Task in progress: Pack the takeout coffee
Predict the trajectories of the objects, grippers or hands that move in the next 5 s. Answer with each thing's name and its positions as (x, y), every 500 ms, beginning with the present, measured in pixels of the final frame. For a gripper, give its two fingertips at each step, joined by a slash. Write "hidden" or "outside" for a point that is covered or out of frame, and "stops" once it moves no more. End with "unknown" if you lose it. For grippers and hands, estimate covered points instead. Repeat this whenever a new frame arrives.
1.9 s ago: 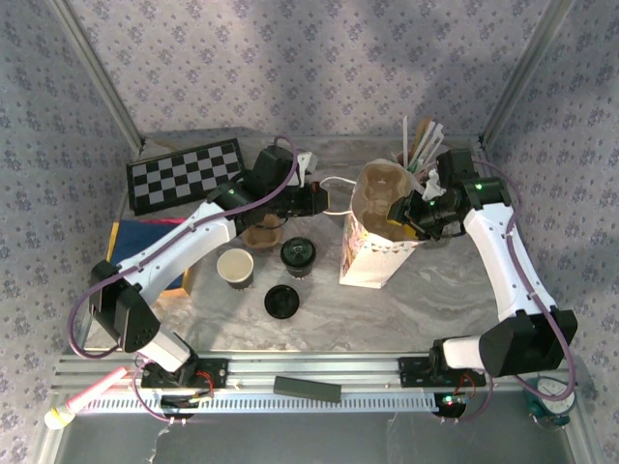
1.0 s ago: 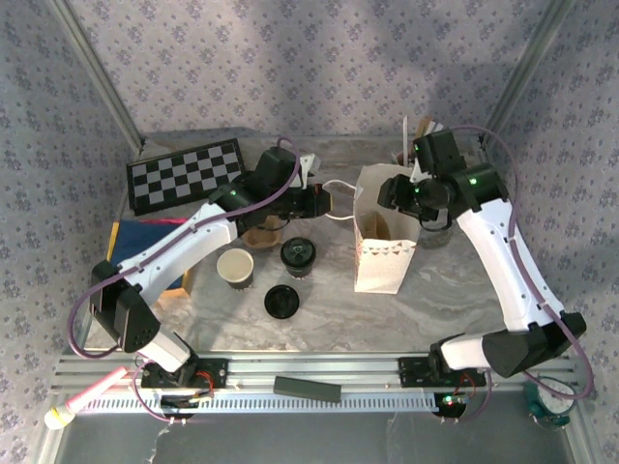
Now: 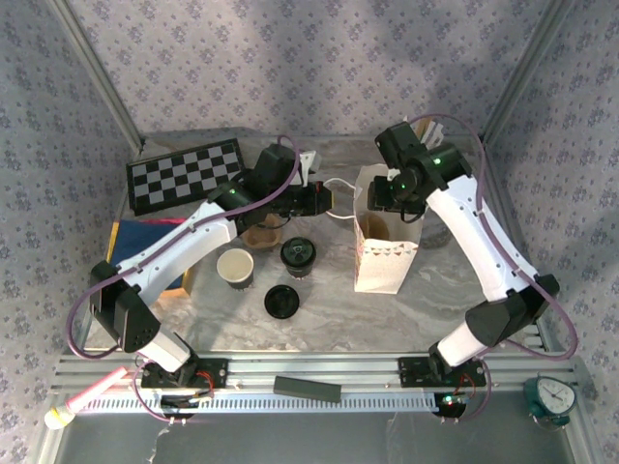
robot's right gripper: (377, 204)/(397, 206) (378, 209)/(397, 210) (379, 211)/(398, 211) (379, 212)/(396, 212) (378, 213)/(394, 213) (378, 215)/(392, 215) (378, 217)/(389, 218) (373, 227)/(382, 228) (376, 235)/(383, 236) (378, 239)/(383, 240) (380, 237)/(385, 238)

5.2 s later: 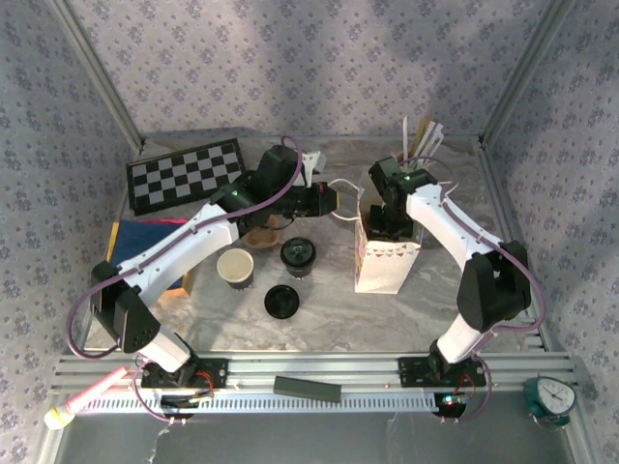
robot's right gripper: (381, 236)/(384, 237) (380, 230)/(385, 231) (383, 229)/(384, 229) (383, 228)/(383, 228) (382, 226)/(382, 226) (383, 225)/(383, 225) (382, 224)/(382, 224) (380, 218)/(380, 218) (379, 215)/(379, 215) (376, 220)/(376, 220) (374, 227)/(374, 227)

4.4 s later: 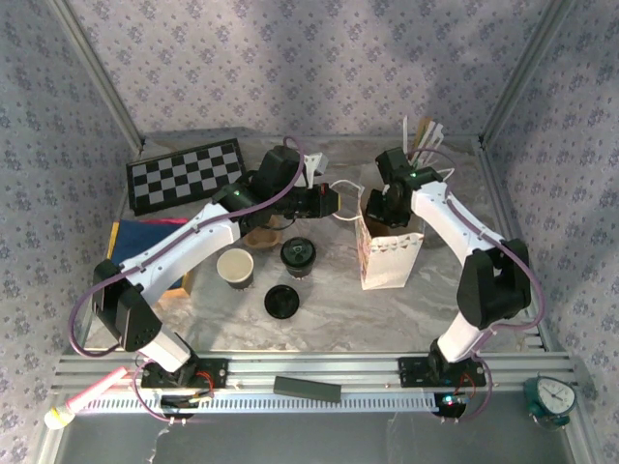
robot's right gripper: (377, 219)/(377, 219) (374, 226)/(374, 226) (375, 227)/(375, 227) (375, 229)/(375, 229) (376, 234)/(376, 234) (376, 235)/(376, 235) (376, 236)/(376, 236) (375, 237)/(375, 237) (375, 237)/(375, 237) (374, 237)/(374, 237) (369, 240)/(369, 240)

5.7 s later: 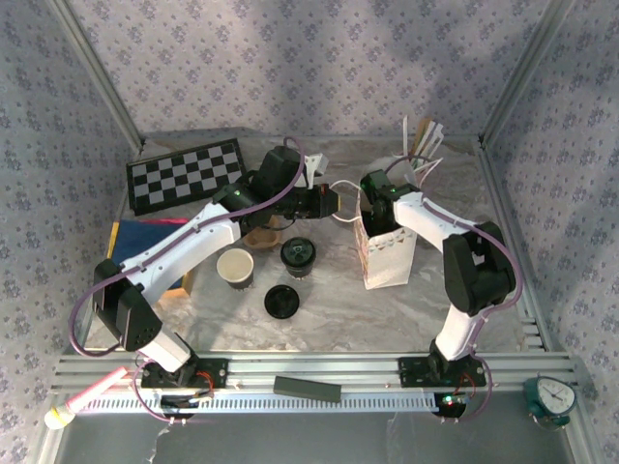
robot's right gripper: (370, 240)/(370, 240) (373, 240)/(373, 240) (366, 240)/(366, 240) (364, 244)/(364, 244) (363, 245)/(363, 245) (369, 236)/(369, 236) (373, 230)/(373, 230) (377, 218)/(377, 218) (381, 201)/(381, 201) (386, 200)/(386, 200) (391, 199)/(391, 199)

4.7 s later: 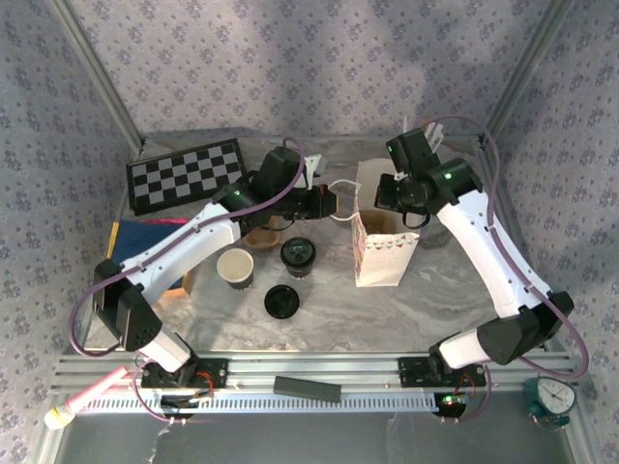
patterned paper bag: (386, 223) (386, 223) (386, 223) (383, 221) (379, 216) (376, 217) (374, 241) (386, 249) (395, 242) (396, 237) (397, 235)
brown pulp cup carrier: (377, 239) (377, 239) (377, 239) hidden hidden hidden hidden hidden hidden (398, 244) (398, 244)
robot's left gripper: (337, 205)/(337, 205) (331, 198)/(341, 197) (274, 174)/(298, 167) (202, 216)/(231, 197) (201, 243)/(229, 224) (208, 238)/(235, 219) (262, 214)/(289, 201) (290, 207)/(315, 197) (332, 220)/(348, 215) (307, 204)/(324, 197) (303, 204)/(321, 197)
robot's right gripper: (388, 200)/(388, 200) (392, 199)/(392, 199) (370, 195)/(386, 196) (299, 212)/(328, 206) (281, 240)/(312, 229) (305, 217)/(341, 206) (339, 205)/(381, 197) (341, 198)/(382, 192) (344, 191)/(385, 185) (341, 198)/(381, 193) (350, 202)/(391, 203)

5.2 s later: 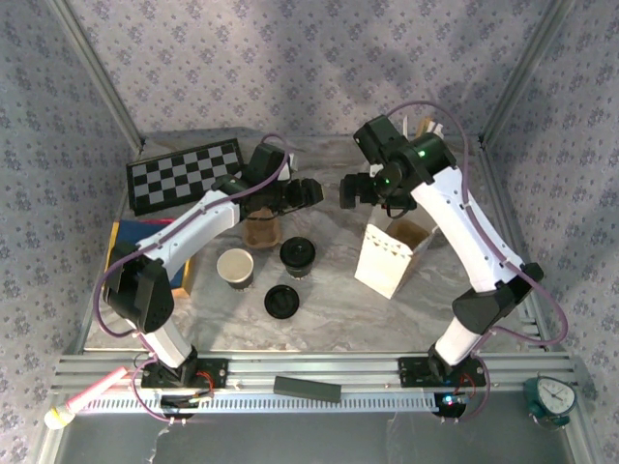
patterned paper bag: (399, 236) (399, 236) (399, 235) (399, 234) (399, 234) (399, 234) (396, 233) (383, 228) (380, 226) (377, 222) (375, 218)
brown pulp cup carrier: (399, 245) (399, 245) (399, 245) (399, 245) (399, 245) (399, 245) (394, 244) (377, 241) (373, 239) (367, 234) (361, 230)
robot's left gripper: (302, 204)/(320, 197) (306, 192)/(323, 186) (356, 155)/(371, 156) (363, 166)/(379, 171) (352, 168)/(370, 174) (357, 168)/(373, 174) (367, 172)/(367, 173) (350, 181)/(350, 181) (346, 188)/(347, 188) (348, 191)/(348, 191) (345, 193)/(348, 193)
robot's right gripper: (350, 202)/(392, 203) (356, 205)/(399, 205) (398, 195)/(440, 202) (399, 198)/(438, 208) (397, 199)/(432, 210) (396, 198)/(430, 209) (404, 201)/(415, 205) (389, 195)/(392, 196) (362, 184)/(365, 184) (345, 179)/(347, 179) (341, 176)/(345, 176)

